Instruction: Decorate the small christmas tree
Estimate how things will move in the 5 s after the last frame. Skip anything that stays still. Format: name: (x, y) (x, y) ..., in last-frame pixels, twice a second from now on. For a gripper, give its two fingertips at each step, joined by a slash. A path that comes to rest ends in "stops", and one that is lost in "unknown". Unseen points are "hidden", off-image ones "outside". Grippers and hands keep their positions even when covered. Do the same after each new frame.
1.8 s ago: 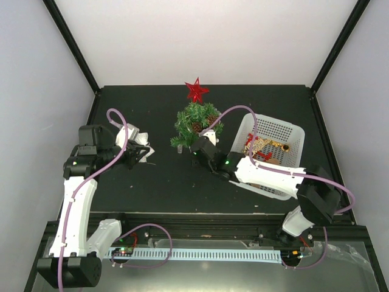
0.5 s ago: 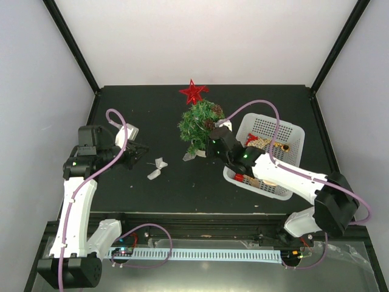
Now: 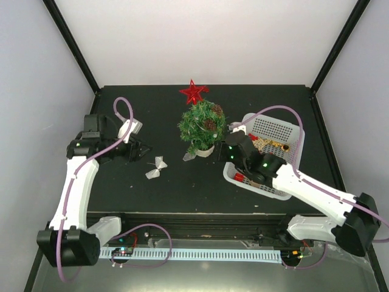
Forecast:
white ribbon bow: (157, 168) (157, 168) (157, 168) (157, 168) (157, 170) (158, 174) (159, 177) stops
robot's left gripper: (143, 143)/(151, 148) (146, 157)/(153, 163) (153, 152)/(158, 159) (156, 158)/(160, 165) (156, 161)/(156, 161) (154, 162)/(157, 167) (155, 162)/(160, 170) (159, 168)/(162, 172) (162, 171)/(162, 171) (165, 161)/(165, 161) (153, 171)/(158, 180)
robot's right gripper: (215, 143)/(226, 143) (223, 146)/(234, 147) (226, 151)/(237, 152) (225, 152)/(236, 153) (226, 154)/(237, 154) (229, 155)/(239, 155) (230, 157)/(240, 158) (230, 157)/(240, 158) (230, 158)/(241, 158) (232, 158)/(243, 159) (228, 165)/(238, 165)

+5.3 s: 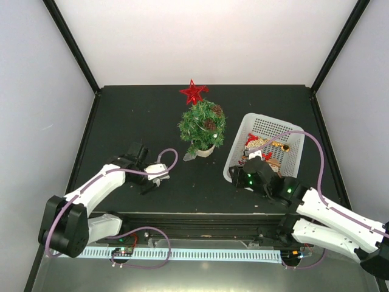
white ribbon bow: (158, 178) (159, 177) (161, 175) (168, 186) (165, 175) (161, 162) (158, 151) (157, 149) (155, 150) (155, 154) (161, 170)
robot's left gripper: (150, 178)/(155, 189) (153, 182)/(156, 188) (155, 184)/(155, 184) (161, 189)/(161, 189) (162, 193)/(162, 193) (151, 167)/(151, 167) (154, 159)/(154, 159) (156, 163)/(156, 163) (156, 164)/(156, 164) (155, 163)/(157, 166) (146, 157)/(158, 182)
robot's right gripper: (229, 169)/(239, 169) (231, 171)/(241, 172) (227, 176)/(237, 176) (198, 186)/(207, 178) (177, 186)/(188, 179) (179, 174)/(189, 176) (158, 163)/(167, 168) (156, 156)/(164, 161) (154, 155)/(159, 157) (156, 156)/(156, 156) (158, 165)/(158, 165)

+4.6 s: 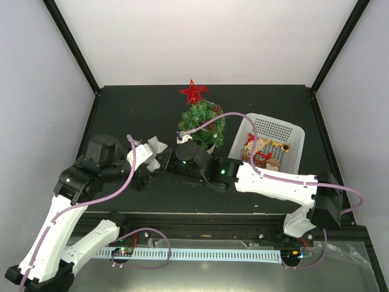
white ribbon bow: (156, 155) (163, 176) (165, 193) (161, 200) (162, 200) (162, 198) (165, 193) (177, 166) (189, 131) (190, 129) (187, 130)
robot's left gripper: (150, 157)/(162, 175) (141, 154)/(153, 180) (156, 178)/(157, 194) (159, 188)/(159, 192) (159, 189)/(159, 192) (158, 192)/(158, 193) (160, 191)/(160, 191) (173, 162)/(173, 162) (184, 116)/(184, 116) (186, 125)/(186, 125) (182, 124)/(182, 124)
robot's right gripper: (157, 156)/(157, 156) (166, 177)/(166, 177) (168, 194)/(168, 194) (164, 202)/(164, 202) (164, 201)/(164, 201) (165, 199)/(165, 199) (164, 197)/(177, 183) (220, 149)/(237, 146) (228, 148)/(248, 146) (226, 148)/(246, 147) (222, 147)/(241, 147)

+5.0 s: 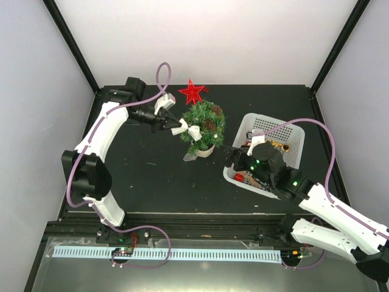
white ribbon bow: (187, 130) (187, 137) (189, 142) (190, 144) (191, 146) stops
robot's left gripper: (181, 125)/(181, 125) (179, 140)/(179, 140) (184, 135)/(184, 135) (184, 141)/(184, 141) (186, 143)/(186, 143) (185, 142)/(186, 144) (183, 139)/(187, 147) (180, 136)/(186, 147) (179, 141)/(180, 144) (188, 152)/(188, 154) (193, 145)/(193, 147)
robot's right gripper: (222, 148)/(241, 147) (221, 148)/(240, 148) (221, 148)/(239, 147) (221, 148)/(239, 149) (220, 150)/(238, 150) (220, 149)/(237, 150) (220, 149)/(236, 150) (221, 150)/(238, 151) (221, 151)/(237, 152) (219, 152)/(235, 152) (218, 153)/(234, 154)

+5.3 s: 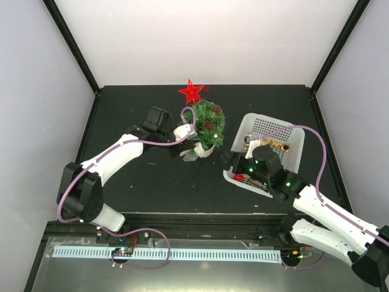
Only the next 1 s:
robot's left gripper: (194, 145)/(194, 147) (193, 140)/(193, 143) (180, 133)/(187, 155)

